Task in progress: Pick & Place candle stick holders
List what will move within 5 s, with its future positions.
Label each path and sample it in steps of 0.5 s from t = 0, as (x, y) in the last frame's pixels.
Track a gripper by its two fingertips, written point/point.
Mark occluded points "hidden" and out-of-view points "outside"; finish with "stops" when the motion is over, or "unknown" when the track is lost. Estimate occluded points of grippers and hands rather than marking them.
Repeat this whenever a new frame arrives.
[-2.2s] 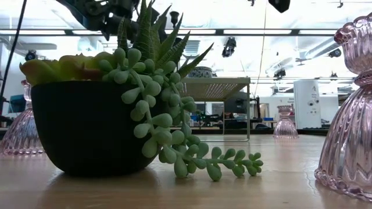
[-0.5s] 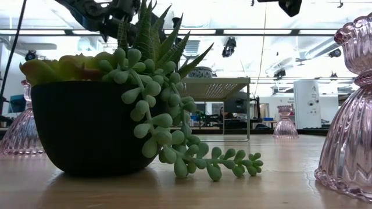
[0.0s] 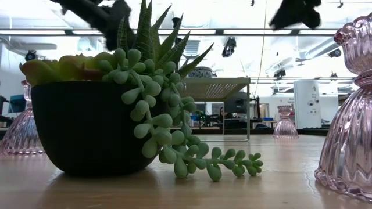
pink glass candlestick holder: (285, 122) (285, 122) (285, 122) (285, 122) (285, 122) (281, 120) (275, 117) (270, 114) (251, 86) (230, 70) (219, 78)
robot's left gripper: (139, 45)/(143, 38) (114, 56)/(116, 50) (109, 76)/(112, 71) (110, 82)/(112, 78) (110, 85)/(112, 82) stops
robot's right gripper: (269, 26)/(272, 30) (286, 74)/(297, 78) (287, 98)/(303, 103) (290, 116)/(305, 118) (284, 114)/(300, 115) (277, 118)/(290, 119) (270, 120)/(278, 121) (262, 114)/(267, 114) (244, 68)/(247, 69) (223, 64)/(226, 65) (214, 74)/(217, 75)

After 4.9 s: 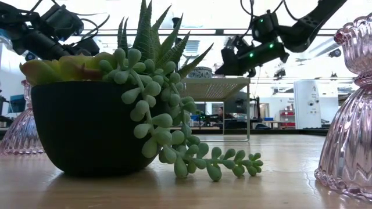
pink glass candlestick holder: (365, 109) (365, 109) (365, 109) (365, 109) (365, 109) (365, 109) (365, 109) (365, 109) (366, 108) (350, 96) (305, 67)
robot's right gripper: (215, 72)/(218, 73) (212, 78)/(214, 79) (212, 79)/(214, 80) (210, 77)/(216, 79) (233, 65)/(238, 69) (286, 14)/(274, 27) outside/(338, 17) outside/(369, 67) outside/(340, 95) outside/(326, 111) (353, 8)/(311, 43)

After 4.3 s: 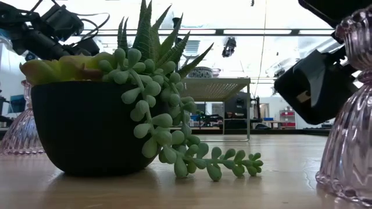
pink glass candlestick holder: (367, 107) (323, 79) (278, 51) (245, 40) (231, 54) (224, 68) (220, 74) stops
robot's right gripper: outside/(326, 119) outside/(341, 85) outside/(260, 9) (231, 28)/(232, 33) (220, 50)/(222, 53) (213, 68)/(215, 70) (211, 73)/(214, 75) (212, 74)/(215, 75) (210, 72)/(212, 73) (208, 69)/(213, 72) (209, 55)/(216, 59)

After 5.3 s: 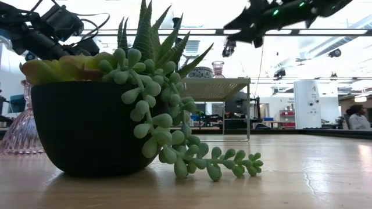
pink glass candlestick holder: (31, 118) (31, 118) (31, 118) (31, 118) (31, 118) (31, 118) (31, 118) (34, 117) (52, 95) (104, 31) (158, 12)
robot's left gripper: (109, 86)/(111, 83) (109, 86)/(111, 83) (110, 86)/(112, 79) (106, 86)/(105, 72) (80, 66)/(60, 46) (46, 90)/(10, 78) (59, 66)/(27, 48) (62, 96)/(42, 81) (70, 84)/(68, 83) (113, 3)/outside outside
robot's right gripper: (222, 29)/(226, 38) outside outside outside/(248, 3) (252, 16)/(252, 19) (252, 16)/(252, 19) (252, 16)/(252, 19) (252, 16)/(252, 19) (252, 16)/(252, 19) outside outside

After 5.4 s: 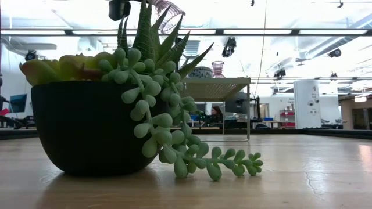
pink glass candlestick holder: (162, 10) (168, 7) (170, 6) (184, 1) (219, 8) (230, 35) (234, 54) (229, 59) (224, 64) (221, 67) (221, 67)
robot's left gripper: outside outside outside outside outside (131, 12)/(133, 0) stops
robot's right gripper: outside outside/(156, 4) (155, 1)/(160, 4) outside (199, 6)/(203, 9) (221, 35)/(224, 38) (221, 56)/(225, 58) (210, 63)/(214, 65) (209, 63)/(213, 65) (207, 61)/(216, 65) (219, 16)/(228, 26)

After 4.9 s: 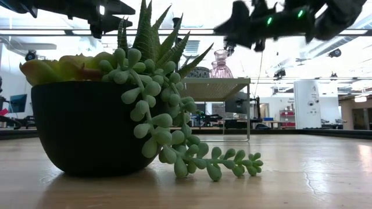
robot's left gripper: (130, 14)/(133, 2) (131, 13)/(133, 2) (130, 18)/(133, 7) (130, 22)/(132, 12) (129, 26)/(131, 17) (117, 24)/(115, 14) (39, 30)/(9, 1) outside outside outside outside
robot's right gripper: (213, 33)/(222, 41) outside (303, 10)/(303, 10) (295, 30)/(295, 30) (293, 51)/(293, 51) (292, 72)/(292, 72) stops

